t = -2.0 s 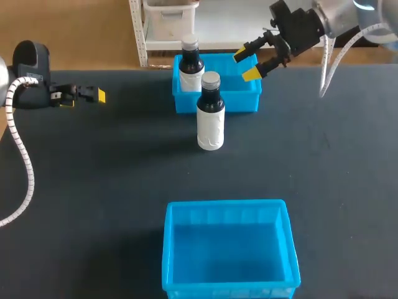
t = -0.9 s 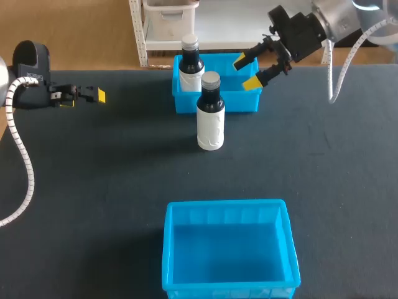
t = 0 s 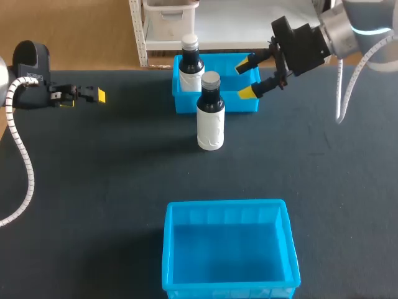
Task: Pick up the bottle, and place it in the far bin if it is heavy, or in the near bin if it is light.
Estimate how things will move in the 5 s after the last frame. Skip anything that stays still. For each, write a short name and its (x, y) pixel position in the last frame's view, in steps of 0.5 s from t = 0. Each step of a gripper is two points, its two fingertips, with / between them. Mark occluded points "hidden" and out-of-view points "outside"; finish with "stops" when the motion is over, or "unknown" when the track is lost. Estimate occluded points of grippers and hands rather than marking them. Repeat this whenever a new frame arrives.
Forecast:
robot's right gripper: (239, 95)/(237, 72) (234, 96)/(237, 70) (238, 98)/(237, 75) (230, 99)/(230, 75) (219, 102)/(218, 79) (212, 102)/(211, 79) (207, 105)/(206, 82) (203, 108)/(202, 85) (200, 108)/(199, 85) (203, 109)/(203, 86) (203, 108)/(203, 88)

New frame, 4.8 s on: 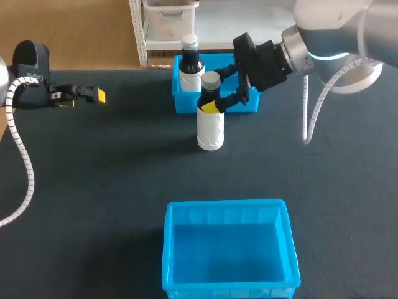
dark bottle with white label: (211, 112) (211, 112) (211, 112) (211, 113) (210, 111) (214, 106) (225, 99) (242, 96) (259, 94) (271, 92) (278, 89)
robot's right gripper: (204, 110)/(204, 86) (202, 108)/(203, 90) (202, 104)/(203, 92) (202, 103)/(202, 91) (201, 101)/(201, 90) (204, 94)/(203, 83) (216, 86)/(215, 75) (232, 84)/(232, 72) (251, 82)/(251, 70) (265, 80)/(265, 68) (272, 77)/(272, 65)

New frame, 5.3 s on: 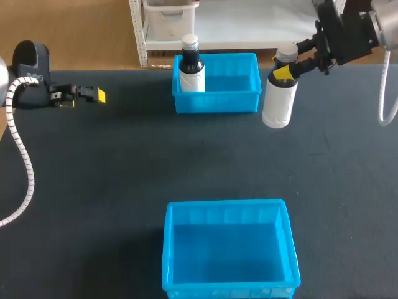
dark bottle with white label: (281, 87) (285, 85) (289, 77) (280, 61) (267, 47) (256, 44) (250, 42) (249, 42) (246, 45) (242, 49) (238, 52)
robot's right gripper: (275, 74)/(275, 63) (278, 73)/(278, 61) (283, 65)/(283, 53) (274, 48)/(273, 36) (261, 35)/(259, 24) (250, 33)/(247, 22) (243, 31)/(240, 20) (243, 31)/(240, 20) (238, 31)/(235, 20) (232, 36)/(230, 25) (231, 43)/(228, 32)

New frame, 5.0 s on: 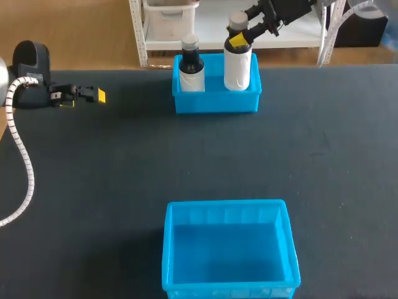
dark bottle with white label: (238, 52) (237, 57) (236, 62) (234, 65) (232, 66) (232, 68) stops
robot's right gripper: (231, 43)/(228, 32) (230, 48)/(228, 37) (228, 53)/(226, 42) (226, 56)/(224, 45) (225, 57)/(224, 47) (225, 59)/(224, 49) (225, 61)/(223, 51) (224, 63)/(223, 53) (225, 68)/(223, 50) (231, 68)/(229, 48) (249, 67)/(246, 48)

